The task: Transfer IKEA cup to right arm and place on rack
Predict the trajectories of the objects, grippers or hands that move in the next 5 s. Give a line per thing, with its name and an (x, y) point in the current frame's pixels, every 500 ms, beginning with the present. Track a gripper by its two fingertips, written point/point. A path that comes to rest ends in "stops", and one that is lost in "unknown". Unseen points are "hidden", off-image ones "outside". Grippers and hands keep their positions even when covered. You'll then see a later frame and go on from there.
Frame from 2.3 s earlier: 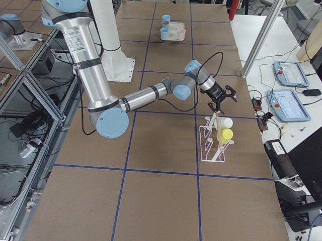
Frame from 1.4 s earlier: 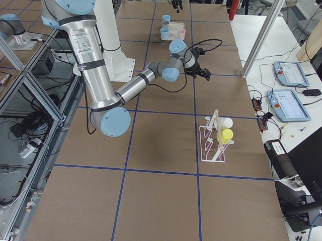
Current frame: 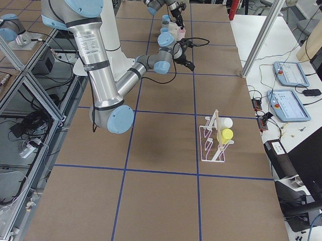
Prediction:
pink cup: (181, 34) (181, 33) (181, 32) (180, 30) (180, 28) (179, 26) (174, 28) (168, 34) (167, 37) stops
robot's left gripper: (183, 27)/(182, 29) (182, 29)/(181, 31) (182, 30)/(182, 30) (182, 28)/(182, 28) (181, 23)/(181, 23) (182, 22)/(182, 22) (175, 28)/(175, 28) (170, 34)/(170, 34) (169, 37)/(169, 37) stops
robot's right gripper: (183, 65)/(192, 70) (183, 65)/(192, 70) (183, 65)/(192, 70) (181, 63)/(190, 68) (175, 61)/(185, 66) (168, 56)/(179, 61) (165, 50)/(175, 54) (163, 47)/(173, 51) (162, 45)/(173, 49) (161, 44)/(171, 48) (162, 44)/(170, 47)

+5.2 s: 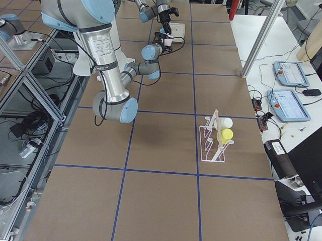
pink cup: (168, 40) (173, 42) (178, 44) (190, 55) (203, 67) (209, 82) (211, 99) (212, 112) (210, 118) (208, 124) (207, 125)
robot's left gripper: (170, 39)/(169, 39) (175, 35)/(172, 33) (183, 26)/(179, 27) (186, 8)/(181, 13) outside/(180, 0) stops
robot's right gripper: (162, 44)/(170, 47) (163, 45)/(171, 47) (171, 49)/(179, 52) (185, 57)/(193, 57) (201, 70)/(211, 66) (215, 94)/(226, 87) (213, 111)/(225, 104) (207, 120)/(218, 113) (204, 125)/(215, 118) (205, 130)/(216, 123) (205, 130)/(216, 123)

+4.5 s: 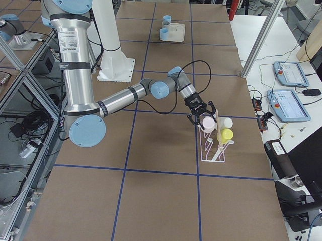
pink cup: (208, 124) (207, 125) (207, 126) (207, 127) (206, 130) (206, 132) stops
robot's left gripper: outside outside outside outside outside outside outside outside/(179, 3) (181, 5)/(176, 9) (176, 8)/(171, 12) (171, 11)/(166, 16)
robot's right gripper: (205, 130)/(216, 123) (205, 130)/(216, 123) (204, 130)/(215, 124) (204, 132)/(214, 125) (205, 132)/(215, 125) (205, 128)/(218, 119) (204, 109)/(217, 100) (188, 87)/(201, 85) (177, 62)/(188, 67) (173, 57)/(184, 62) (173, 57)/(184, 62)

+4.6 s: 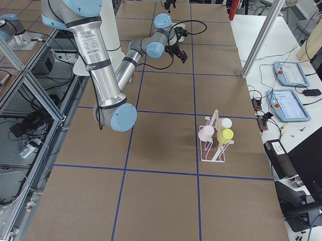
light blue cup: hidden hidden hidden hidden hidden hidden hidden (177, 4) (176, 7) (173, 13) (170, 19)
robot's left gripper: (174, 8)/(169, 13) (171, 12)/(166, 16) (170, 14)/(166, 17) (169, 16)/(167, 17) (169, 16)/(168, 17) (169, 16)/(169, 17) (173, 13)/(173, 13) (179, 1)/(179, 1) outside (175, 3)/(175, 3) (171, 17)/(171, 17)
robot's right gripper: (173, 57)/(184, 62) (173, 58)/(184, 63) (173, 58)/(184, 63) (173, 58)/(184, 63) (173, 58)/(184, 63) (173, 58)/(184, 63) (172, 56)/(183, 61) (171, 52)/(183, 57) (169, 47)/(180, 51) (165, 45)/(176, 48) (160, 42)/(172, 45)

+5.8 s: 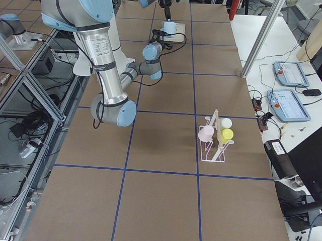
light blue cup: (170, 28) (167, 31) (165, 33) (163, 35) (163, 35) (164, 36) (165, 37) (177, 46) (189, 55) (200, 65) (211, 90)
robot's left gripper: (168, 28)/(168, 28) (165, 30)/(165, 30) (164, 31)/(164, 31) (163, 34)/(163, 34) (163, 34)/(163, 34) (163, 34)/(163, 34) (165, 31)/(164, 29) (171, 24)/(169, 23) (175, 10)/(171, 13) outside/(174, 2) outside
robot's right gripper: (157, 40)/(168, 43) (156, 40)/(168, 42) (156, 40)/(168, 42) (157, 39)/(169, 42) (158, 39)/(169, 42) (159, 40)/(169, 42) (161, 41)/(169, 43) (170, 50)/(178, 53) (185, 60)/(193, 61) (199, 76)/(209, 73) (211, 101)/(221, 93)

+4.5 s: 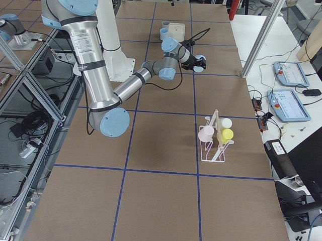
light blue cup: (199, 63) (210, 89) (210, 100) (209, 109) (206, 113) (205, 114) (207, 115) (207, 116) (207, 116) (207, 119) (207, 122)
robot's left gripper: outside/(174, 3) outside stops
robot's right gripper: (199, 74)/(208, 72) (211, 100)/(220, 92) (215, 113)/(224, 104) (210, 117)/(218, 107) (205, 119)/(213, 110) (206, 120)/(214, 111) stops

